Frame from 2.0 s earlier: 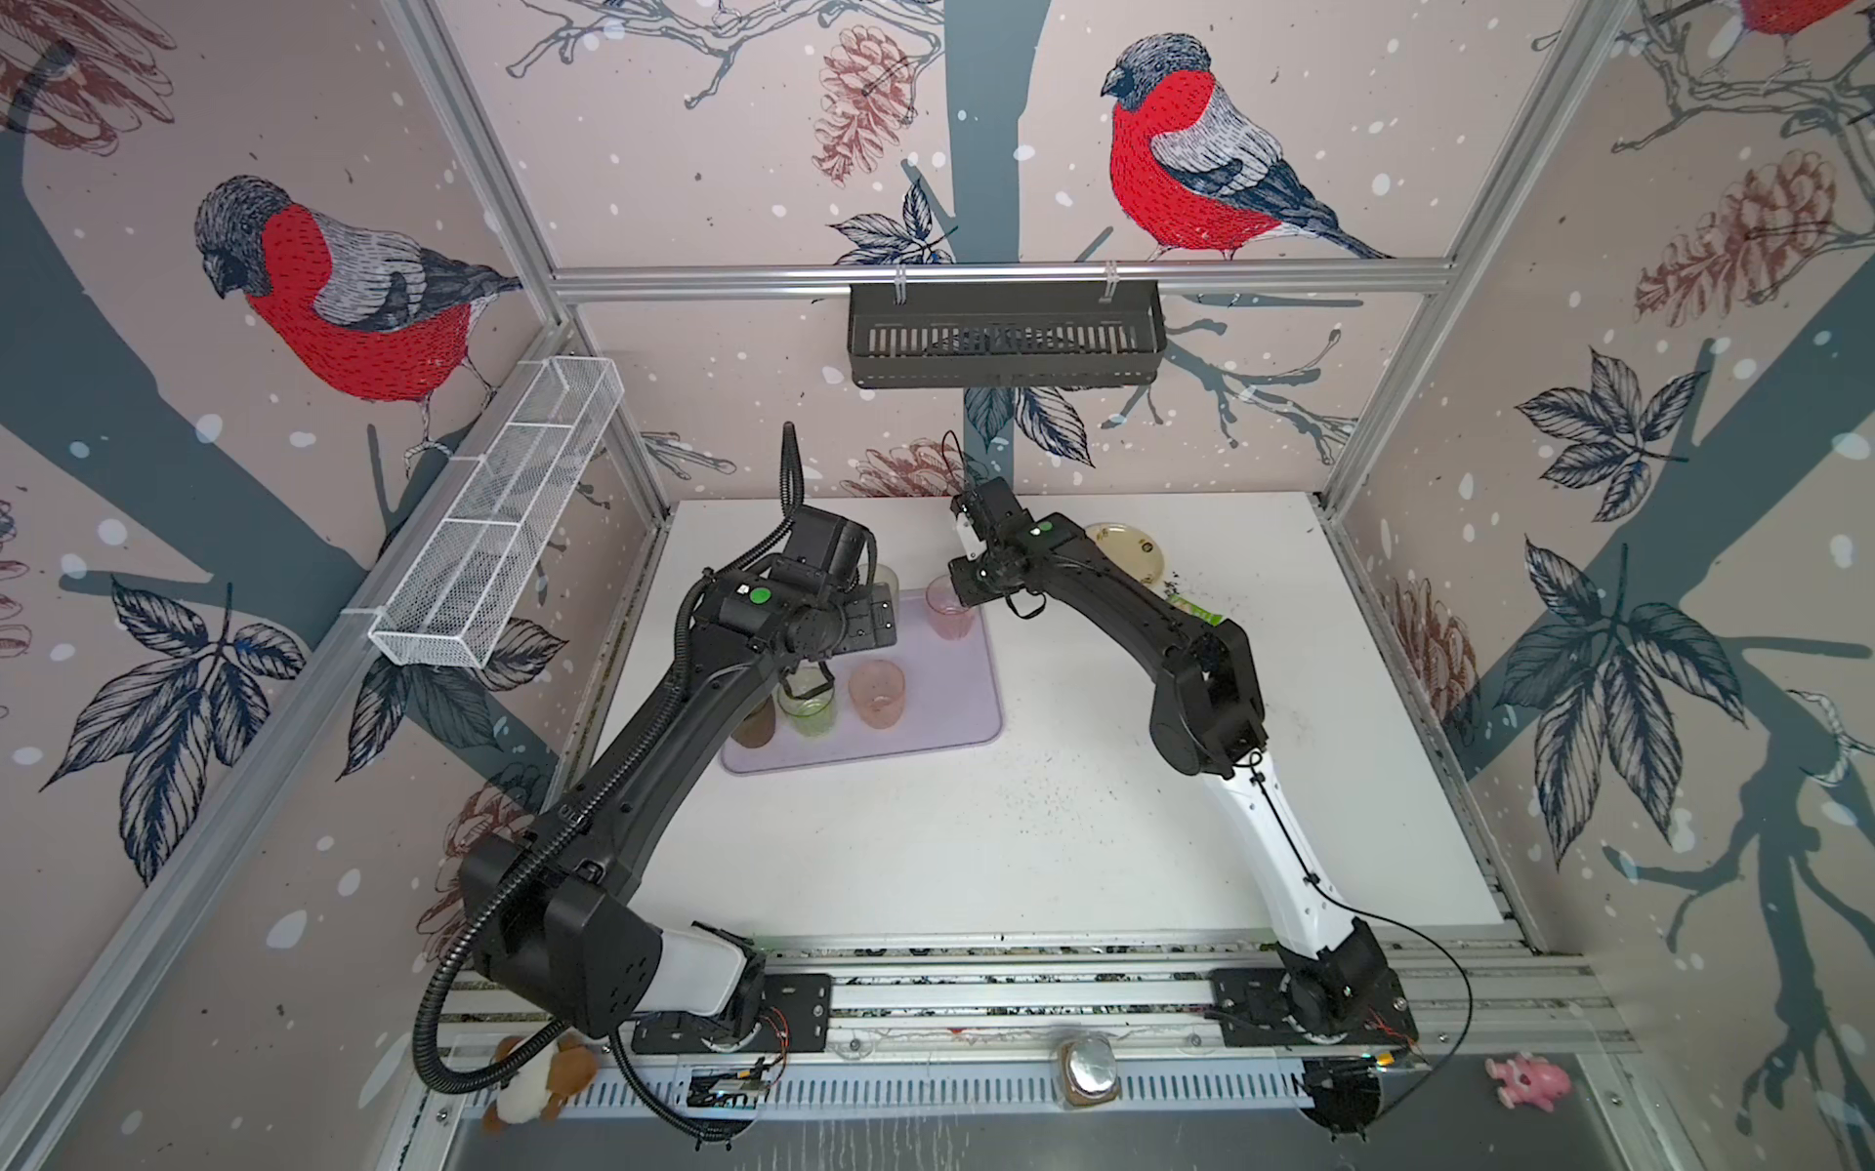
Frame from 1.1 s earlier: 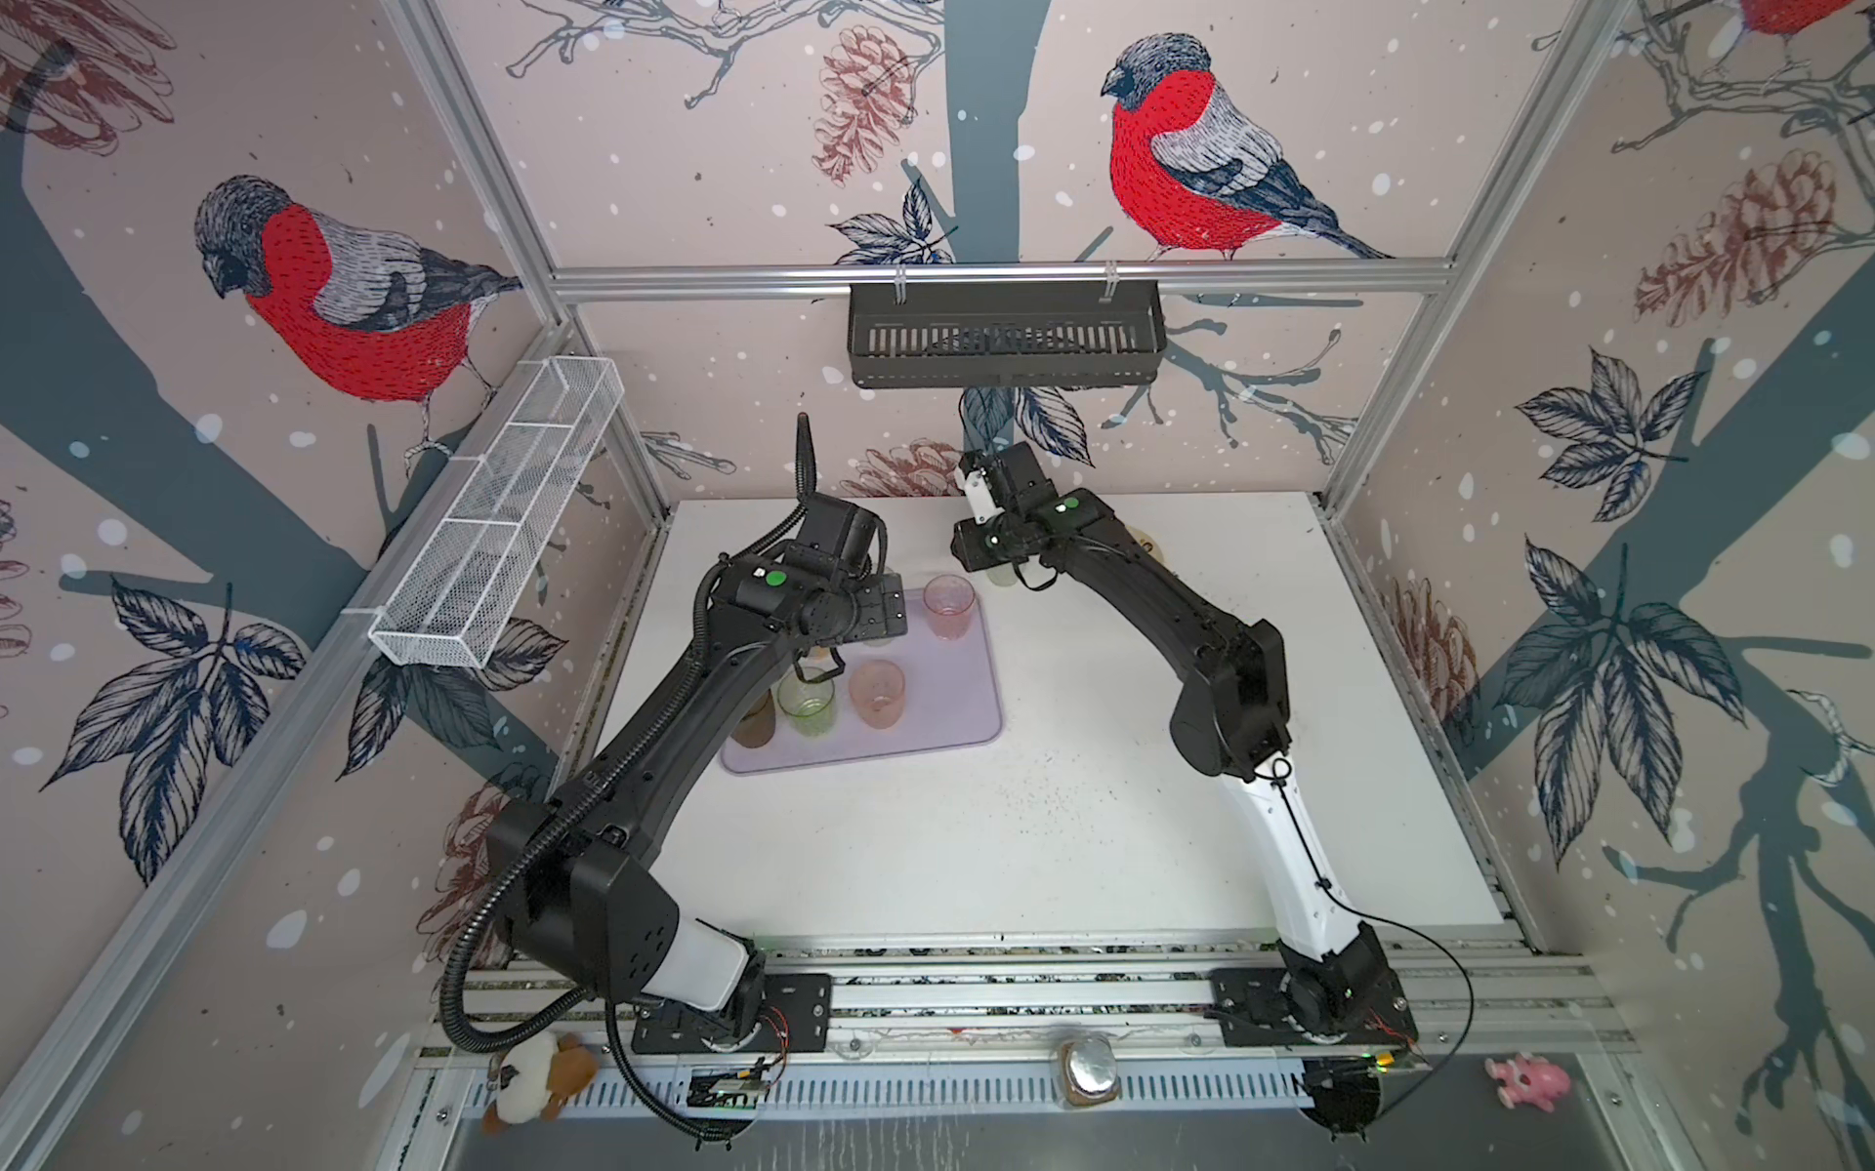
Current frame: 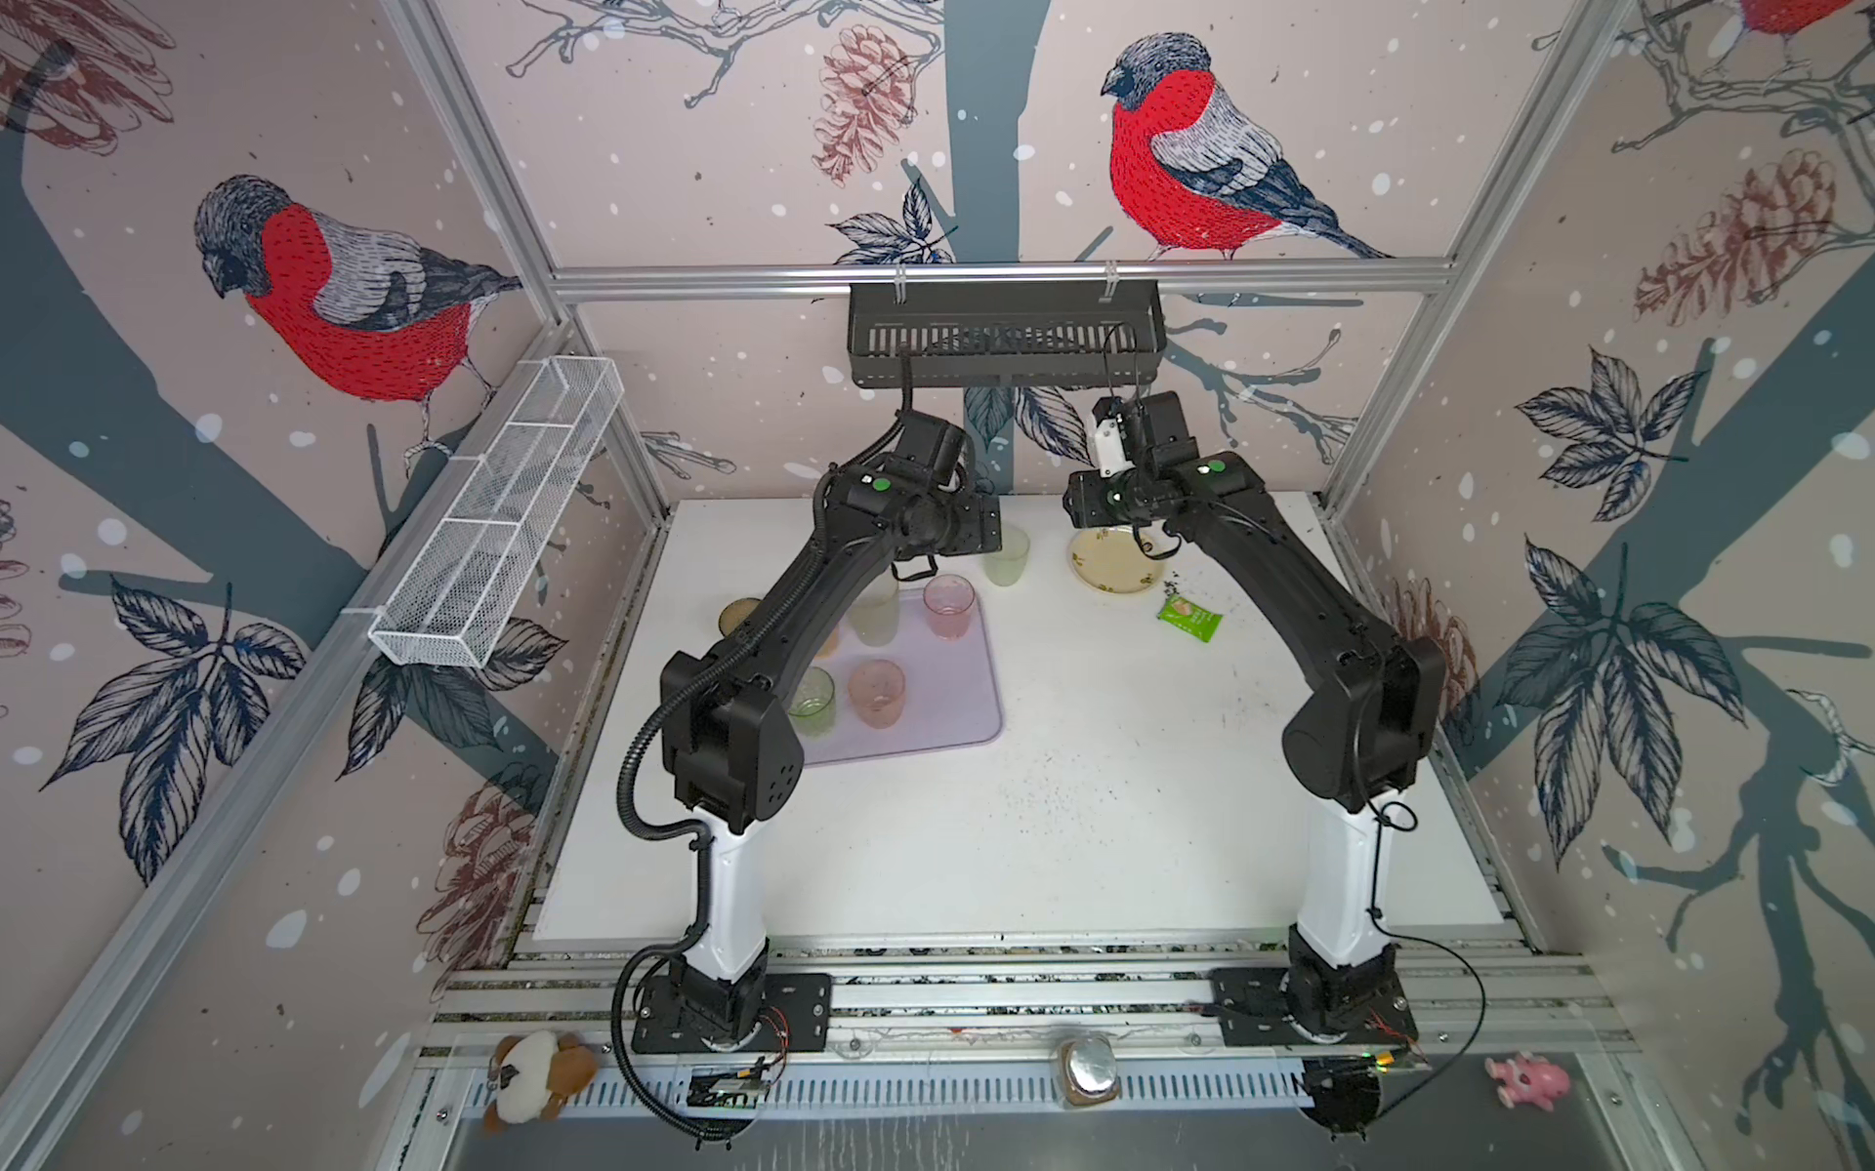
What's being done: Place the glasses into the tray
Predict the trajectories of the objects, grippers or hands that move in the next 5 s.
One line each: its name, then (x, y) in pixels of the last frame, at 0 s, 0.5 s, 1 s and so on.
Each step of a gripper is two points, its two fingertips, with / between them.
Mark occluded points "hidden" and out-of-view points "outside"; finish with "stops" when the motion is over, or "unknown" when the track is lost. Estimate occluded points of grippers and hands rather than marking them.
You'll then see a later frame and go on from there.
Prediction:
robot's left gripper: (934, 539)/(998, 532) (954, 531)/(1010, 524) (960, 538)/(1006, 533) (964, 537)/(1003, 531) (969, 547)/(1005, 542) (970, 548)/(997, 543) (975, 546)/(995, 543) (978, 546)/(991, 544) stops
robot's right gripper: (1065, 497)/(1100, 494) (1110, 534)/(1151, 533) (1113, 536)/(1154, 535) (1118, 547)/(1165, 546) (1125, 552)/(1173, 550) (1127, 548)/(1177, 546) (1122, 543)/(1185, 541) stops

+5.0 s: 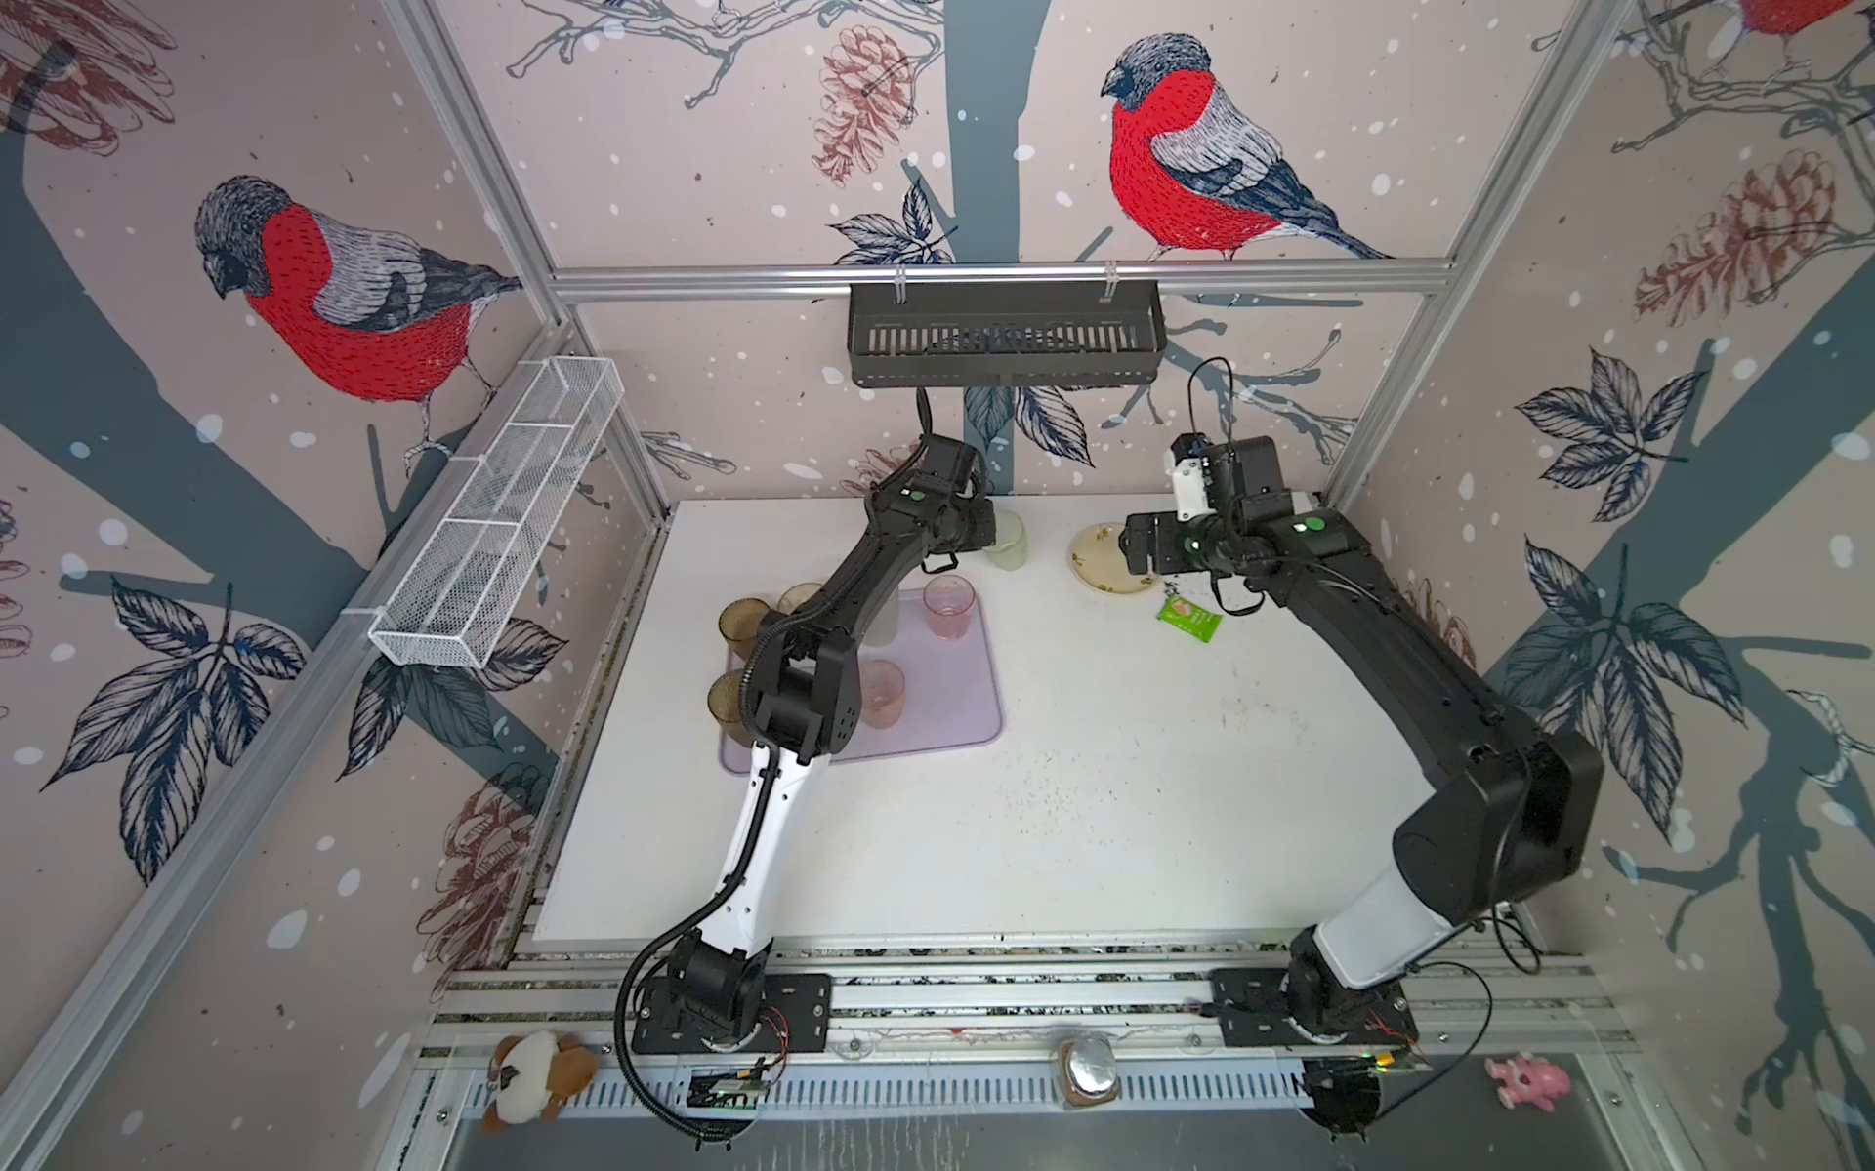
pale green glass: (1002, 539) (997, 528) (1001, 542) (991, 597) (974, 644) (957, 677) stops
robot's left gripper: (979, 531)/(983, 531) (968, 518)/(971, 517) (975, 533)/(979, 532) (961, 588)/(965, 587) (946, 638)/(950, 638) (926, 663)/(930, 664) stops
robot's right gripper: (1121, 536)/(1186, 532) (1111, 532)/(1176, 526) (1096, 533)/(1161, 528) (1084, 539)/(1148, 535) (1073, 554)/(1137, 550) stops

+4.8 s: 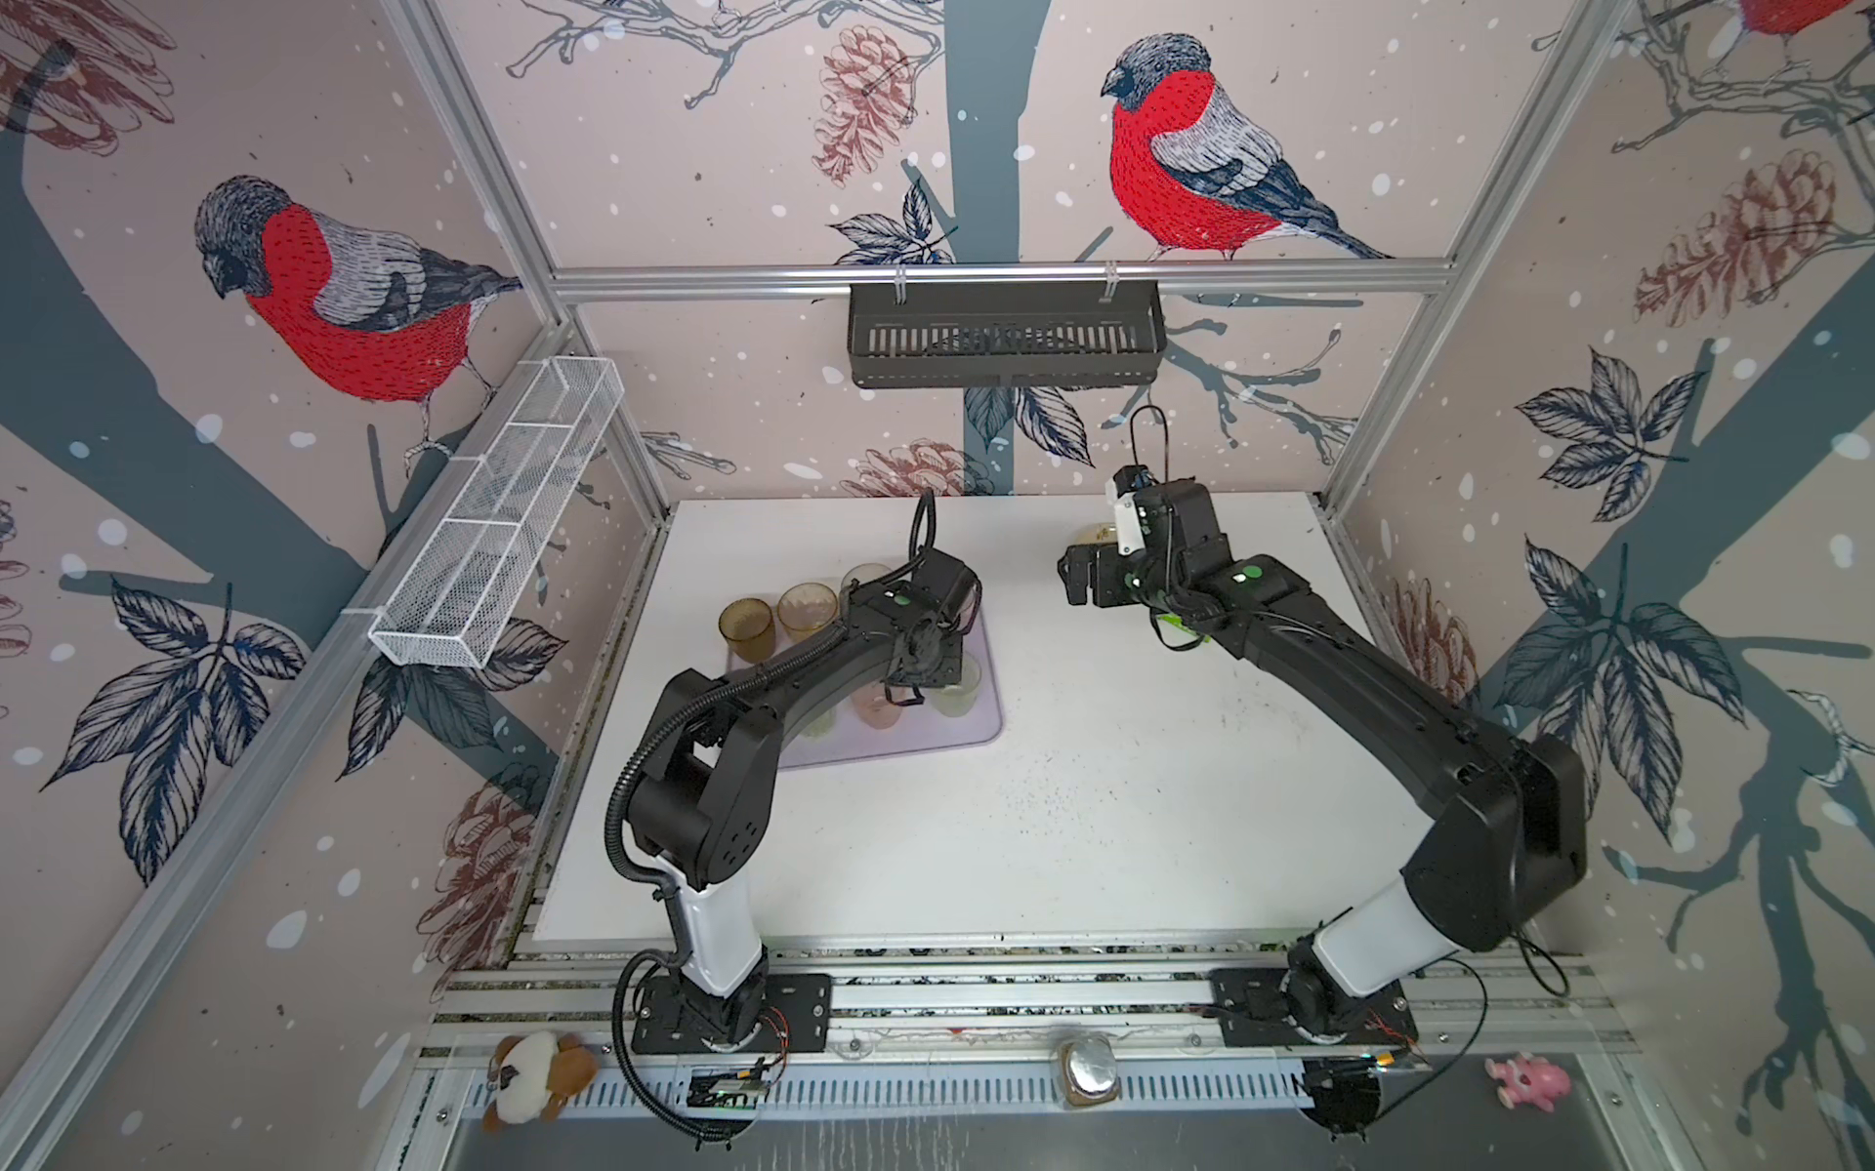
robot's left gripper: (920, 670)/(935, 670) (918, 654)/(936, 655) (905, 628)/(945, 627) (866, 616)/(938, 606) (854, 605)/(925, 591) stops
robot's right gripper: (1060, 561)/(1124, 556) (1061, 559)/(1126, 554) (1063, 563)/(1126, 560) (1047, 585)/(1104, 585) (1026, 605)/(1077, 605) (1010, 626)/(1049, 626) (989, 634)/(1022, 633) (979, 630)/(1003, 630) (981, 634)/(998, 634) stops

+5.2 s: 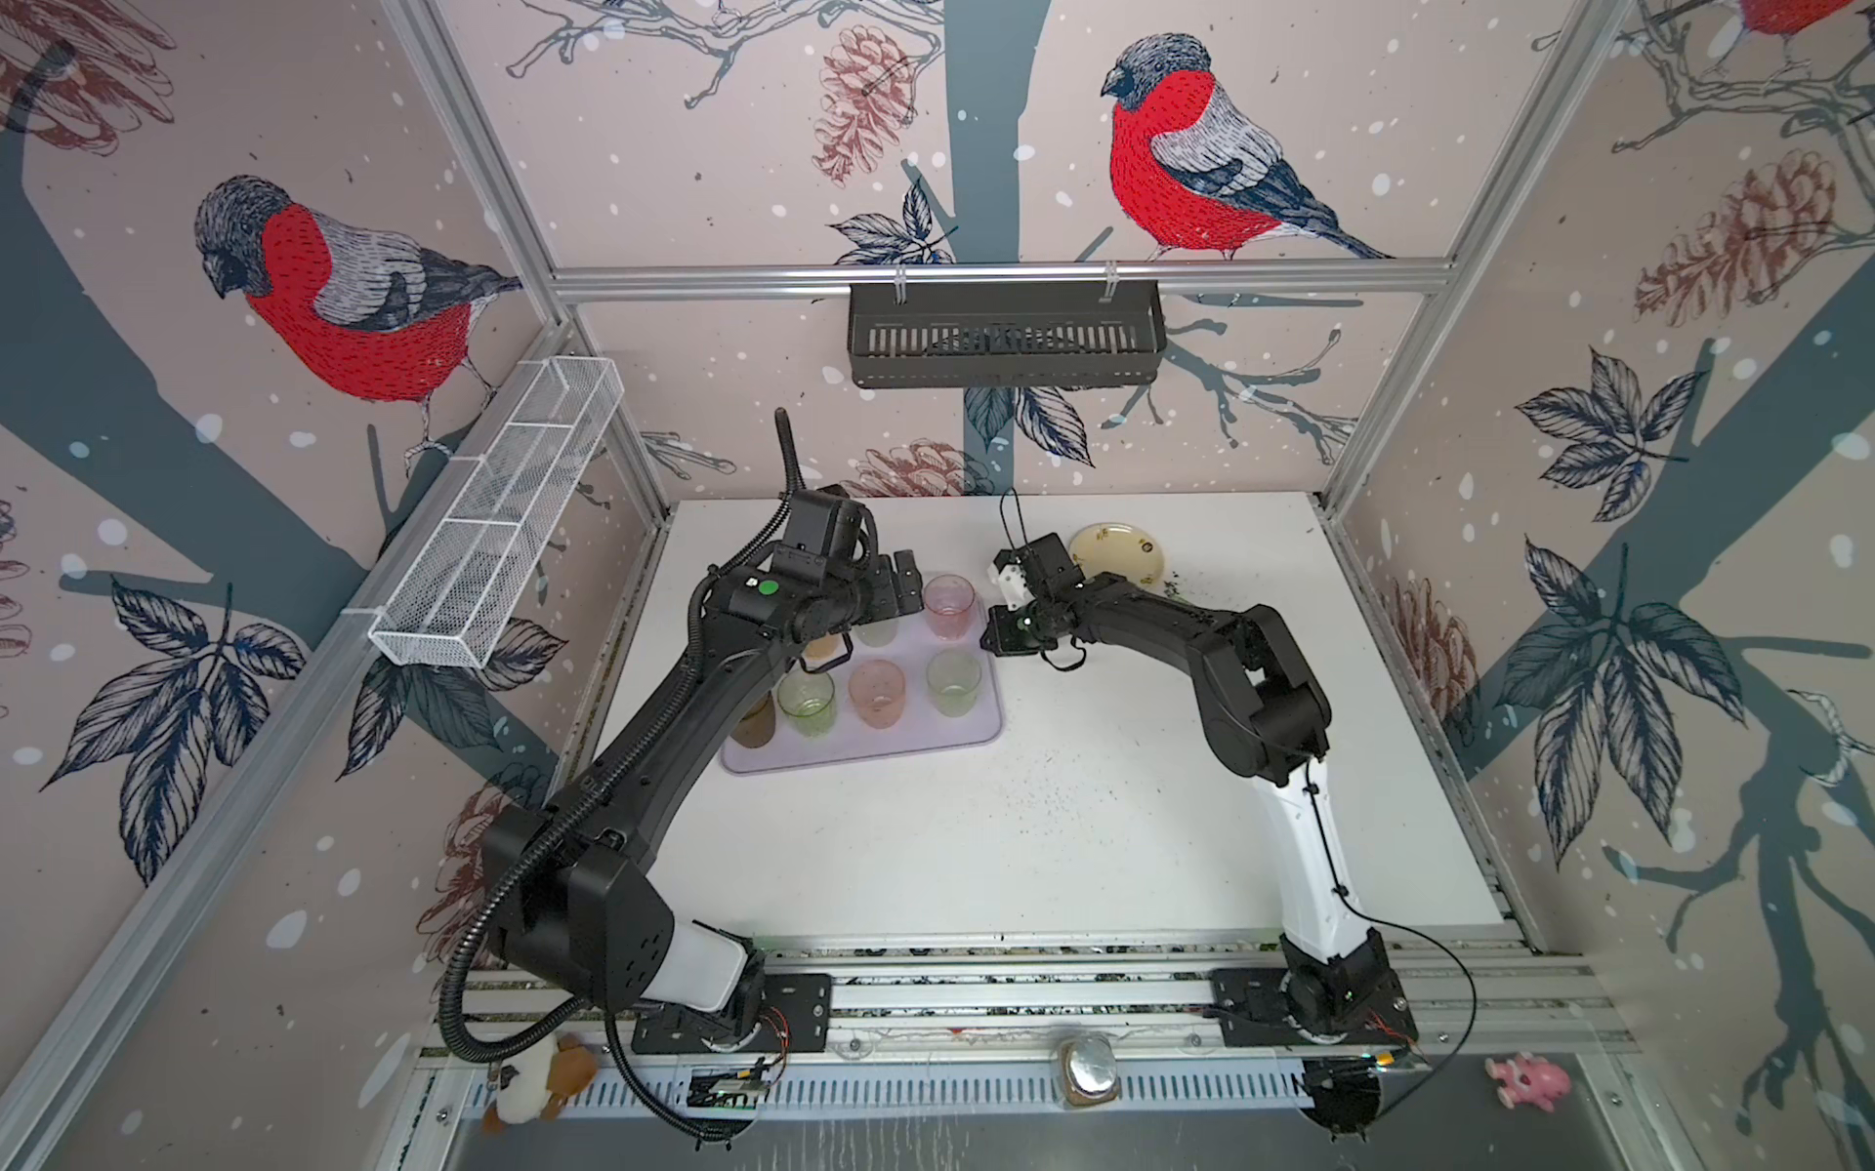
pale green glass: (952, 679) (952, 679) (969, 680) (999, 688) (1027, 699) (1057, 707) stops
lilac tray: (861, 682) (861, 682) (872, 686) (902, 694) (931, 700) (960, 705) stops
pink glass: (949, 603) (949, 603) (957, 604) (987, 612) (1022, 620) (1056, 628) stops
peach glass: (876, 691) (876, 691) (890, 694) (920, 700) (951, 706) (981, 711) stops
green glass: (809, 700) (809, 700) (819, 703) (850, 708) (879, 710) (910, 711) stops
brown glass: (744, 708) (744, 708) (758, 714) (785, 717) (815, 715) (845, 712) stops
brown glass: hidden hidden hidden hidden (822, 636) (852, 633) stops
amber glass: (811, 621) (811, 621) (822, 624) (853, 626) (885, 628) (916, 627) stops
tall frosted glass: (873, 606) (873, 606) (884, 609) (911, 612) (945, 616) (977, 617) stops
robot's left gripper: (848, 596)/(918, 580) (848, 600)/(918, 583) (848, 601)/(918, 585) (851, 602)/(920, 586) (859, 598)/(927, 582) (866, 592)/(934, 576) (867, 591)/(935, 575) (867, 589)/(934, 573) (823, 588)/(890, 568) (767, 597)/(834, 573) (711, 627)/(784, 601)
robot's right gripper: (982, 636)/(988, 636) (985, 636)/(989, 636) (993, 636)/(996, 636) (1024, 643)/(1027, 643) (1059, 661)/(1063, 661) (1092, 665)/(1096, 666) (1099, 658)/(1104, 659) (1101, 657)/(1116, 660) (1119, 640)/(1149, 645) (1163, 606)/(1227, 619) (1277, 596)/(1343, 629)

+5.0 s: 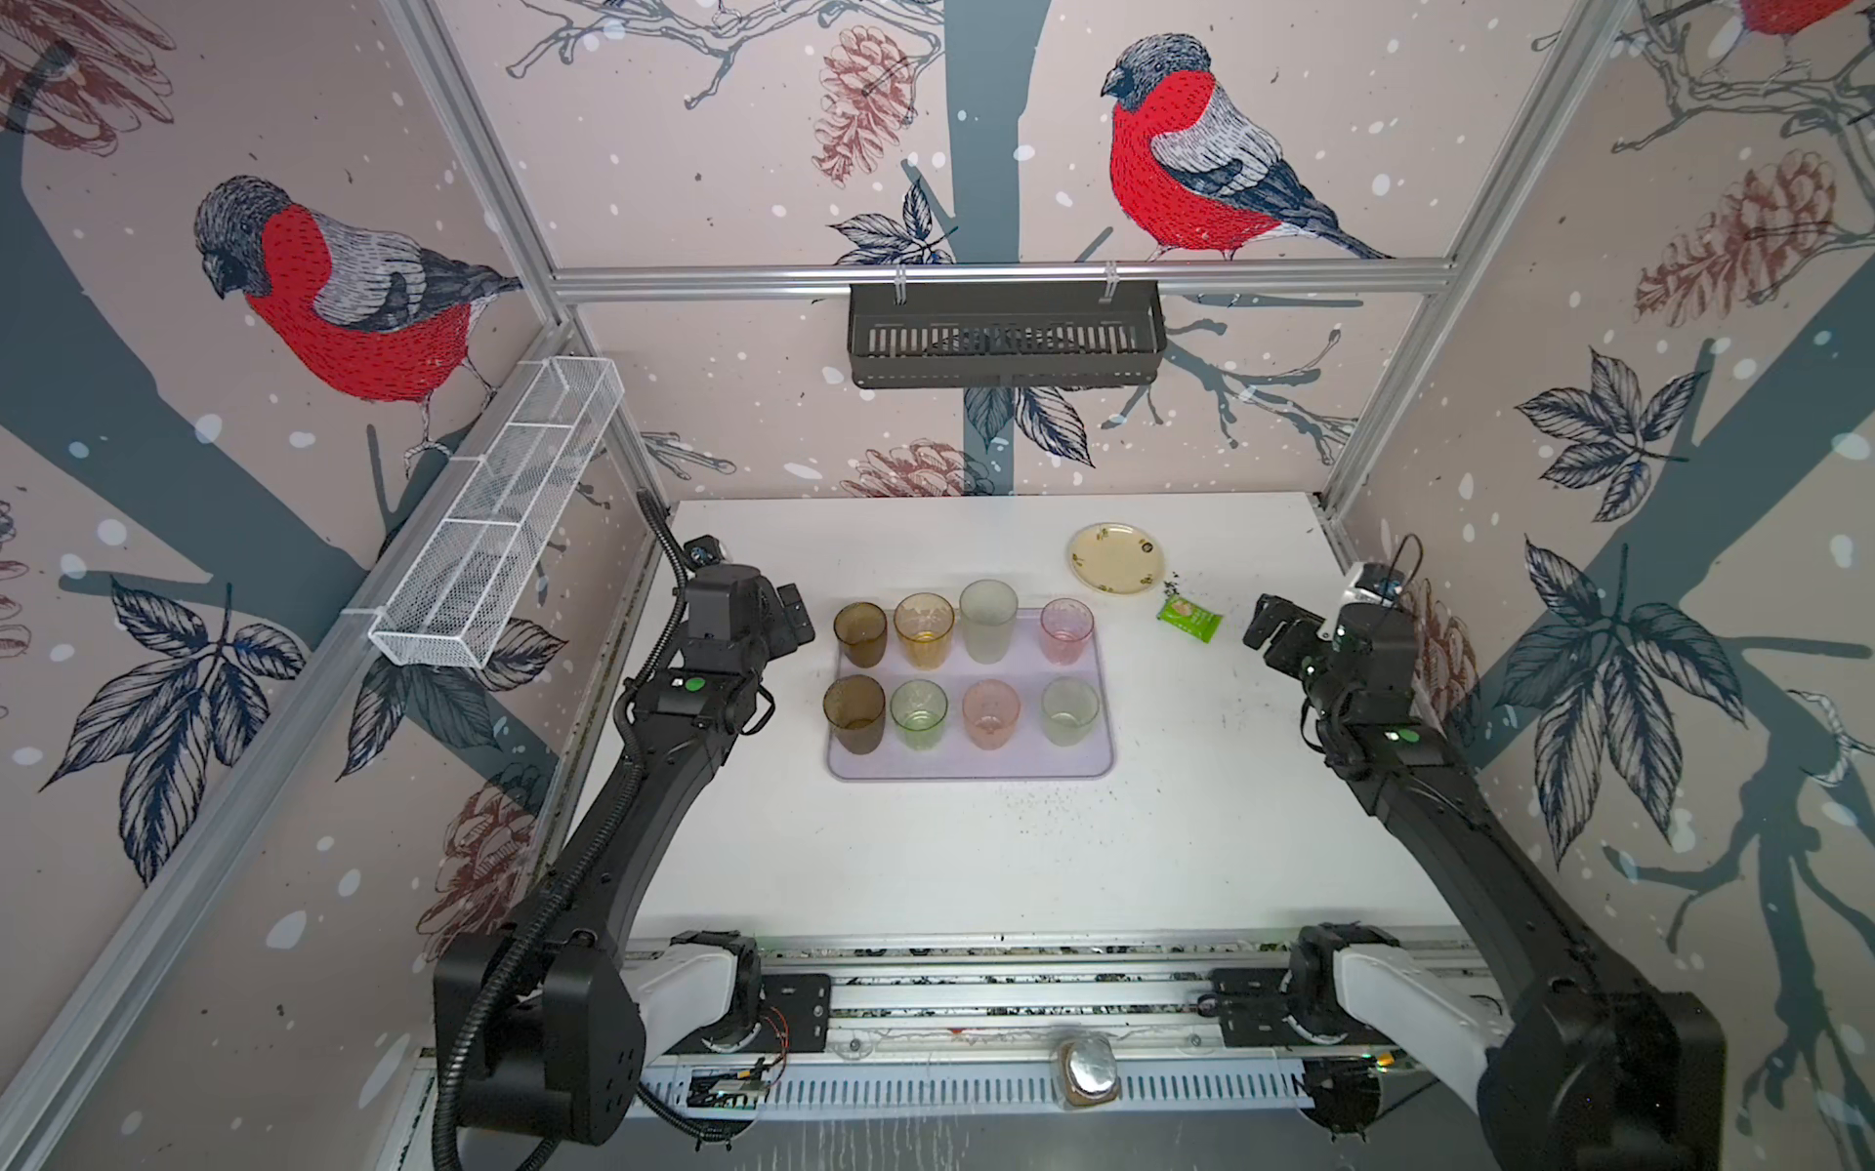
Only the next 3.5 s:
robot's left gripper: (715, 624)/(788, 597) (679, 691)/(752, 663) (688, 688)/(760, 663) (697, 672)/(768, 651) stops
robot's right gripper: (1269, 595)/(1335, 627) (1343, 647)/(1400, 698) (1303, 660)/(1363, 700) (1294, 638)/(1358, 673) (1254, 626)/(1321, 645) (1246, 628)/(1315, 643) (1248, 641)/(1319, 657) (1253, 645)/(1325, 662)

